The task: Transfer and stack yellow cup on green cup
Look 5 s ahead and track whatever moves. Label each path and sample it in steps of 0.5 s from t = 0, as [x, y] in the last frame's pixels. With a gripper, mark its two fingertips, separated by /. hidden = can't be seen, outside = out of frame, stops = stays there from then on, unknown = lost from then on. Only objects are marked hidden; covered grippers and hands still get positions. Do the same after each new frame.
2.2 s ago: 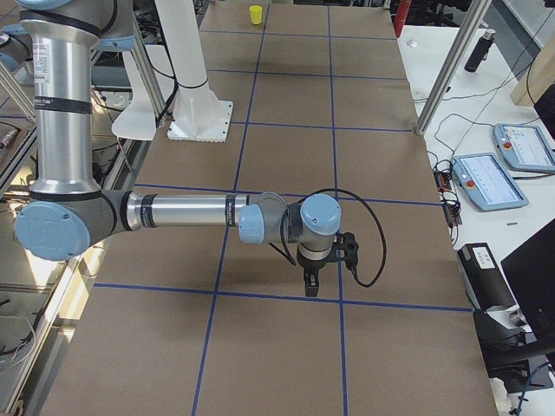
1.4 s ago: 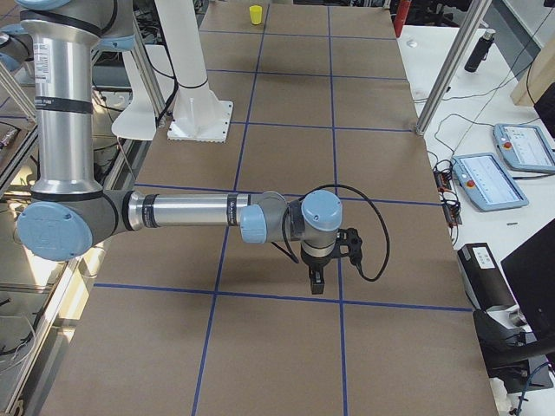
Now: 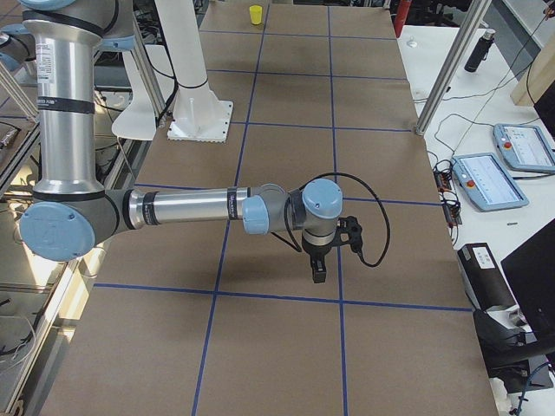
robot's left gripper: outside outside/[271, 2] [251, 3]/[264, 10] [250, 12]/[263, 16] [246, 14]/[259, 16] [244, 18]/[257, 19] [244, 16]/[256, 17] [243, 14]/[255, 14] [242, 9]/[252, 9] outside outside

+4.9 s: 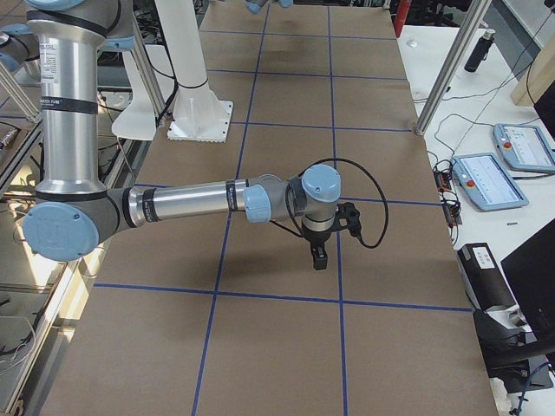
yellow cup: hidden hidden hidden hidden [357, 24] [338, 62] hidden hidden hidden hidden hidden
robot's left gripper: outside outside outside outside [357, 32]/[353, 38] [335, 74]/[329, 77] [316, 93]/[308, 94] [302, 102]/[293, 102] [293, 103]/[283, 101] stops
robot's right gripper: [311, 238]/[317, 266] [308, 244]/[314, 272] [315, 224]/[322, 251] [329, 204]/[337, 230] [332, 176]/[338, 201] [330, 137]/[332, 160] [321, 108]/[322, 129] [315, 91]/[314, 112] [312, 91]/[310, 111] [307, 91]/[305, 110] [304, 91]/[301, 109]

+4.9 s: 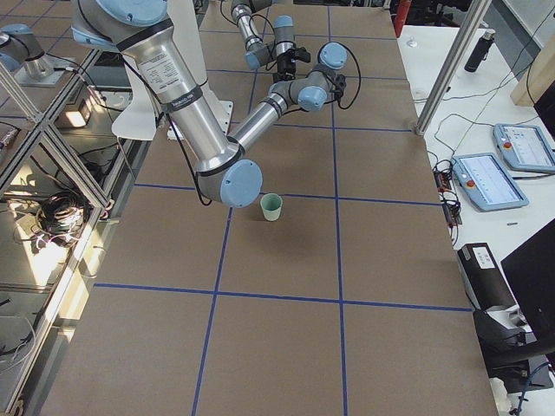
yellow cup: hidden hidden hidden hidden hidden hidden hidden hidden [333, 143] [312, 168] [293, 180]
robot's left gripper: [292, 105]/[281, 103] [293, 105]/[282, 103] [295, 104]/[284, 102] [295, 104]/[285, 101] [295, 103]/[284, 101] [296, 102]/[283, 98] [299, 100]/[285, 96] [303, 99]/[289, 96] [317, 80]/[307, 82] [333, 50]/[329, 59] [336, 38]/[332, 48]
robot's right gripper: [305, 90]/[302, 108] [300, 93]/[298, 110] [295, 96]/[292, 111] [292, 99]/[291, 110] [292, 102]/[291, 105] [293, 102]/[292, 104] [295, 105]/[295, 107] [319, 124]/[319, 125] [336, 149]/[336, 150] [313, 175]/[313, 176] [293, 188]/[292, 189]

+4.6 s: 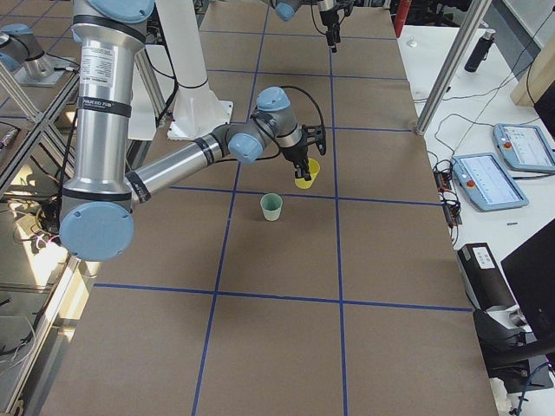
yellow cup: [307, 173] [290, 182] [274, 191] [274, 193] [277, 195] [276, 198] [273, 201] [271, 204] hidden hidden hidden
robot's left gripper: [335, 45]/[331, 54] [336, 38]/[332, 48] [336, 38]/[332, 48] [336, 38]/[333, 48] [336, 39]/[333, 49] [337, 39]/[333, 49] [342, 30]/[338, 40] [349, 8]/[343, 18] outside/[334, 4] outside/[324, 4] outside/[323, 1]
robot's right gripper: [309, 179]/[309, 180] [288, 189]/[288, 190] [276, 197]/[276, 198] [276, 199]/[276, 200] [279, 200]/[279, 201] [280, 200]/[280, 203] [280, 193]/[279, 209] [296, 205]/[299, 227] [305, 225]/[311, 250] [304, 240]/[307, 267] [304, 252]/[305, 281]

